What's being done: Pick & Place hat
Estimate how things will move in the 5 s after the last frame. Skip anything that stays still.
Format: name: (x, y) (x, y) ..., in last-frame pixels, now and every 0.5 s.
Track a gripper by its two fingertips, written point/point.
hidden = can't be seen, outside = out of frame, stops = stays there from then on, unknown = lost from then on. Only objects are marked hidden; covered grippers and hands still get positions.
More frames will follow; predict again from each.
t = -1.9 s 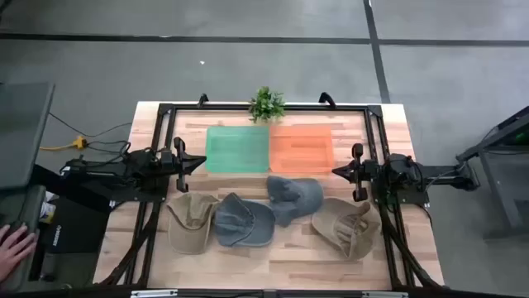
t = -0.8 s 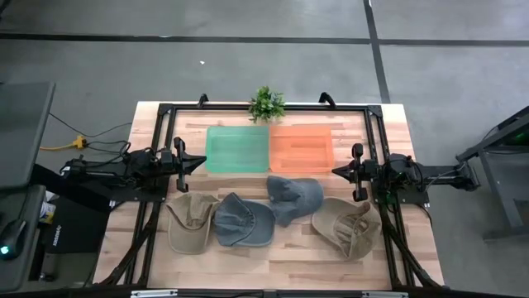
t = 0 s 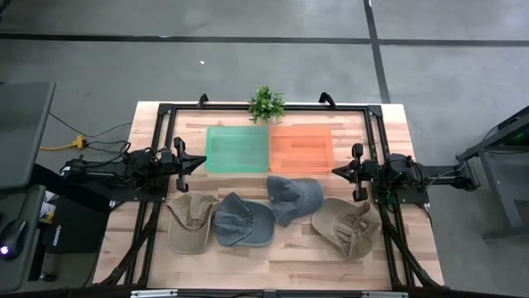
robot's left gripper: (206, 160)/(206, 160) (206, 160)/(206, 160) (206, 160)/(206, 160) (206, 160)/(206, 160) (206, 161)/(206, 161) (206, 160)/(206, 160) (206, 159)/(206, 159) (208, 164)/(207, 165) (208, 167)/(206, 172) stops

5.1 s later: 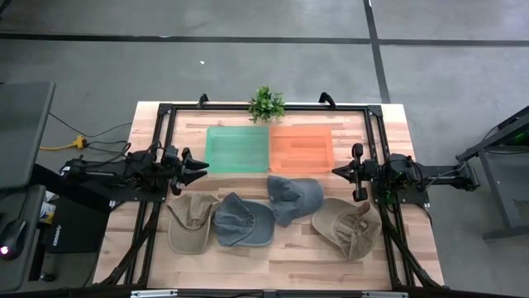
robot's left gripper: (208, 167)/(207, 173) (200, 163)/(198, 174) (197, 168)/(198, 179) (199, 172)/(204, 181) (198, 181)/(205, 191) (206, 197)/(215, 205) (208, 207)/(220, 213) (207, 207)/(218, 214) (210, 209)/(215, 213) (211, 209)/(216, 213) (208, 204)/(215, 209)

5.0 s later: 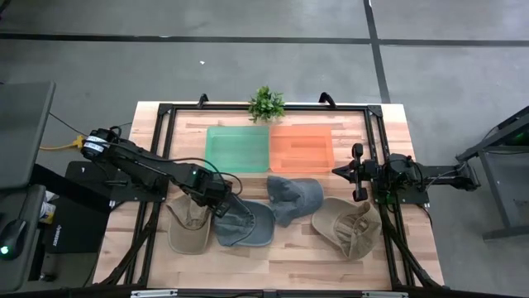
khaki baseball cap: (191, 222) (191, 222) (189, 223) (187, 224) (188, 222) (195, 215) (203, 205) (211, 185) (222, 167) (231, 150) (236, 138)
robot's left gripper: (208, 204)/(215, 209) (208, 206)/(215, 210) (208, 207)/(214, 211) (209, 215)/(209, 215) (214, 217)/(214, 217) (213, 207)/(213, 207) (218, 197)/(218, 197) (222, 177)/(222, 177) (229, 161)/(229, 161) (238, 142)/(238, 142) (242, 126)/(242, 126)

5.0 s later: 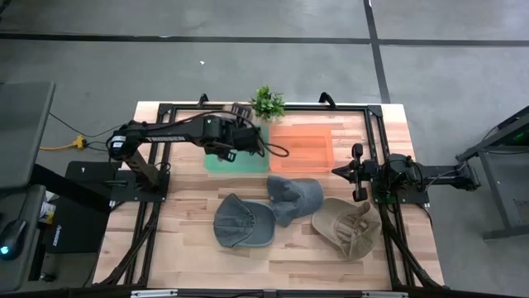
robot's left gripper: (242, 126)/(242, 126) (245, 130)/(245, 130) (245, 132)/(245, 132) (244, 137)/(244, 137) (247, 144)/(247, 144) (250, 146)/(244, 151) (252, 140)/(244, 150) (254, 145)/(249, 158) (253, 159)/(252, 172) (255, 162)/(256, 176) (253, 171)/(255, 185)

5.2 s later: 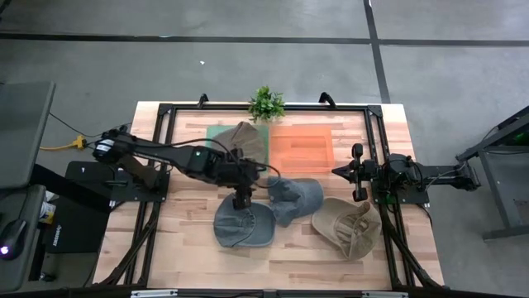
robot's left gripper: (252, 173)/(255, 188) (247, 178)/(252, 191) (233, 169)/(238, 180) (232, 169)/(237, 180) (232, 170)/(237, 182) (232, 171)/(236, 183) stops
robot's right gripper: (332, 171)/(332, 171) (332, 170)/(332, 170) (333, 172)/(333, 172) (344, 168)/(344, 168) (368, 180)/(368, 180) (379, 199)/(379, 199) (377, 211)/(378, 207) (374, 217)/(371, 209) (370, 215)/(365, 207) (374, 220)/(370, 213) (368, 222)/(366, 216)

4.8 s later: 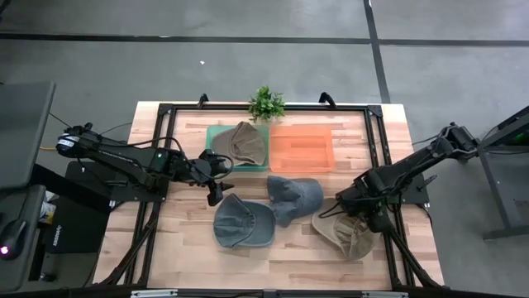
khaki baseball cap: (347, 227) (346, 227) (345, 227) (343, 226) (341, 221) (341, 220) stops
robot's right gripper: (370, 222)/(366, 215) (368, 220)/(367, 217) (368, 219)/(368, 219) (358, 215)/(358, 215) (343, 201)/(343, 201) (348, 201)/(348, 201) (348, 208)/(348, 203) (349, 207)/(349, 197) (345, 195)/(346, 185) (351, 199)/(351, 187) (356, 200)/(355, 187)

